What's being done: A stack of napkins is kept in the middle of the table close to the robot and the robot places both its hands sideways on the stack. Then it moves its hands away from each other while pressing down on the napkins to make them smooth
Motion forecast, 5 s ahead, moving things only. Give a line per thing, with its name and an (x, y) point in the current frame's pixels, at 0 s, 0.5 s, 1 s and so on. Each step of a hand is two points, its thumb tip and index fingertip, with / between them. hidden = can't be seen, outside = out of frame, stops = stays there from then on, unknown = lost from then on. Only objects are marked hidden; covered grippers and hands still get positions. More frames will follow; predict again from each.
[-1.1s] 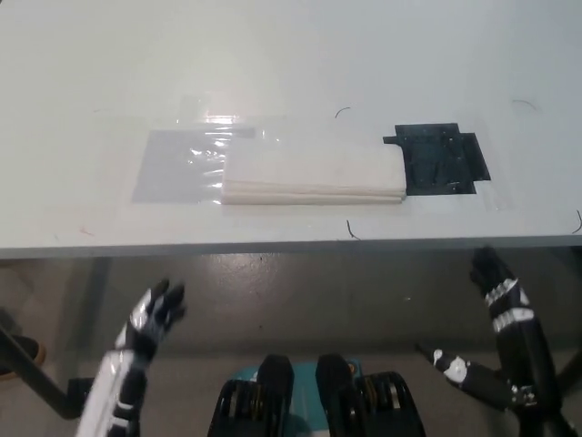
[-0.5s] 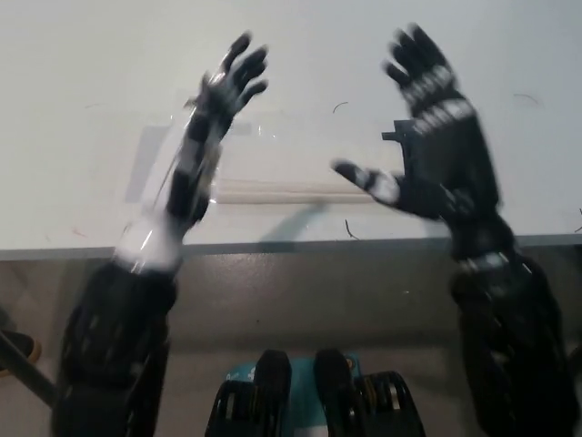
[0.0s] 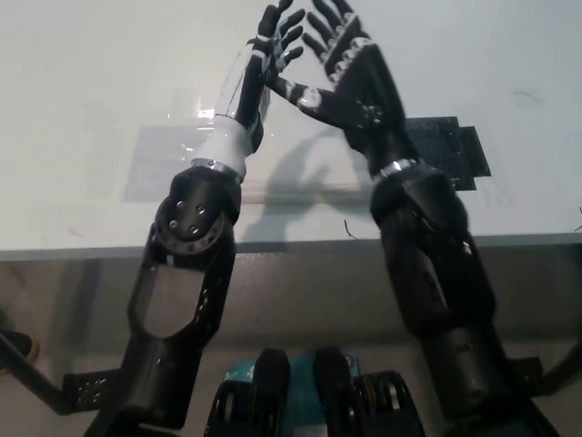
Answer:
stack of white napkins: (313, 171) (313, 171) (313, 171) (313, 177) (314, 182) stops
left robot hand: (272, 8)/(288, 1) (268, 24)/(281, 34) (281, 43)/(290, 60) (288, 85)/(297, 100) (287, 104)/(298, 113) (274, 103)/(284, 111) (212, 90)/(223, 98) (178, 87)/(190, 93) (155, 152)/(167, 157) (140, 248)/(150, 258) (181, 392)/(195, 401)
right robot hand: (269, 80)/(334, 0) (278, 74)/(325, 33) (311, 87)/(350, 72) (321, 119)/(359, 105) (314, 134)/(354, 113) (340, 139)/(378, 107) (431, 145)/(457, 97) (441, 148)/(470, 95) (464, 208)/(509, 143) (486, 304)/(550, 232) (472, 371)/(496, 345)

